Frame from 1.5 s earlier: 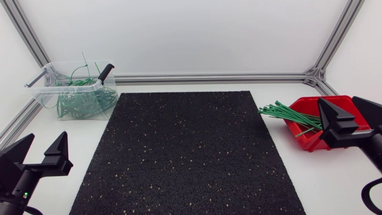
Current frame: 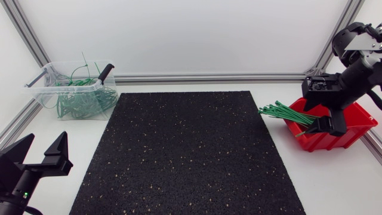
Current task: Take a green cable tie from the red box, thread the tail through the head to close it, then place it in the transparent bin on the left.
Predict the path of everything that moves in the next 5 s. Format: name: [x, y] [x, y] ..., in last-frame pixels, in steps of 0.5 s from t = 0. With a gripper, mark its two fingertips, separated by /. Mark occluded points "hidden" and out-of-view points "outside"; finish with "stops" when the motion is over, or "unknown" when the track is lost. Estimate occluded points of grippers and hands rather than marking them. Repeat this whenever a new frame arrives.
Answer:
green cable tie: [314, 128] [314, 128] [313, 128] [312, 127] [312, 127] [312, 127] [312, 127] [314, 127] [317, 109] [320, 91] [289, 92]
robot's right gripper: [306, 133]/[304, 110] [303, 146]/[298, 132] [300, 140]/[299, 134] [297, 136]/[297, 134] [296, 126]/[296, 126] [302, 130]/[299, 118] [301, 138]/[296, 122] [296, 139]/[294, 131] [297, 130]/[297, 130] [305, 98]/[305, 98] [279, 53]/[279, 53]

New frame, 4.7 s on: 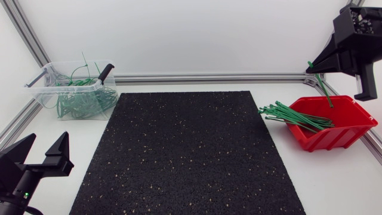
green cable tie: [321, 84] [268, 97] [214, 110] [161, 123] [174, 147] [186, 163] [189, 167] stops
robot's right gripper: [305, 75]/[305, 75] [255, 38]/[255, 38] [181, 62]/[181, 62] [163, 90]/[163, 90] [186, 112]/[192, 111] [211, 119]/[226, 111] [200, 133]/[213, 108] [186, 172]/[182, 140] [168, 180]/[159, 149] [154, 195]/[147, 171] [152, 198]/[148, 185]

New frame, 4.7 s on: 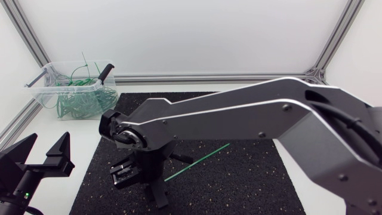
green cable tie: [189, 167] [189, 167] [193, 167] [199, 167] [206, 142] [209, 136] [204, 136] [196, 145] [186, 147] [174, 147] [168, 151]
robot's left gripper: [38, 134]/[72, 133] [38, 134]/[72, 133] [38, 134]/[72, 133] [37, 134]/[72, 133] [35, 128]/[70, 127] [86, 108]/[111, 117] [130, 104]/[143, 124] [155, 112]/[158, 140] [159, 117]/[157, 149] [158, 118]/[153, 146] [149, 122]/[144, 142]
robot's right gripper: [153, 198]/[147, 179] [149, 195]/[146, 184] [149, 194]/[148, 190] [157, 186]/[156, 184] [168, 137]/[168, 136] [172, 109]/[172, 108] [164, 104]/[164, 103] [159, 112]/[158, 112] [148, 122]/[147, 122] [138, 121]/[137, 120] [132, 122]/[132, 121]

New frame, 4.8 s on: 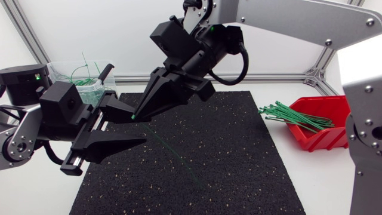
green cable tie: [169, 150] [166, 152] [168, 159] [171, 167] [172, 165] [170, 153] [169, 150] [172, 151] [171, 152] [169, 153] [165, 152]
robot's left gripper: [153, 120]/[147, 143] [149, 125]/[144, 142] [146, 137]/[143, 146] [143, 147]/[142, 149] [143, 145]/[143, 145] [147, 115]/[147, 115] [157, 125]/[157, 125] [159, 127]/[159, 127] [159, 129]/[159, 129] [154, 123]/[154, 132] [154, 111]/[153, 129]
robot's right gripper: [134, 122]/[133, 121] [129, 125]/[128, 124] [129, 133]/[128, 132] [130, 143]/[129, 142] [136, 130]/[132, 125] [162, 111]/[159, 103] [169, 134]/[168, 116] [164, 150]/[166, 133] [157, 141]/[158, 136] [156, 137]/[156, 137] [155, 129]/[155, 129]

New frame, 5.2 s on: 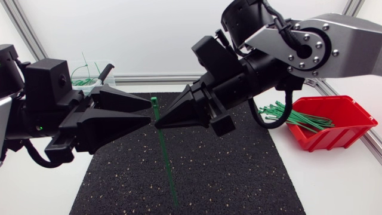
robot's left gripper: [152, 105]/[151, 122] [154, 106]/[154, 118] [155, 107]/[154, 116] [156, 110]/[156, 116] [158, 111]/[157, 115] [158, 111]/[158, 114] [159, 113]/[159, 114] [159, 113]/[158, 113] stops

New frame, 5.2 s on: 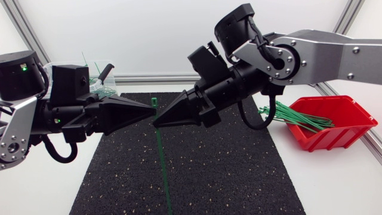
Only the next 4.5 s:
green cable tie: [162, 158] [153, 141] [146, 146] [144, 154] [142, 157] [140, 159] [139, 160] [142, 157] [144, 155] [145, 155]
robot's left gripper: [157, 112]/[157, 112] [144, 92]/[144, 92] [145, 102]/[145, 102] [155, 103]/[155, 103] [156, 108]/[156, 108] [158, 112]/[158, 112] [158, 115]/[158, 115] [161, 110]/[161, 110] [164, 109]/[164, 109] [165, 109]/[165, 109]
robot's right gripper: [151, 126]/[151, 126] [155, 124]/[159, 116] [179, 134]/[186, 109] [182, 132]/[183, 100] [164, 136]/[156, 105] [154, 150]/[140, 129] [139, 171]/[128, 161] [135, 184]/[127, 178] [134, 191]/[126, 187] [131, 194]/[124, 190]

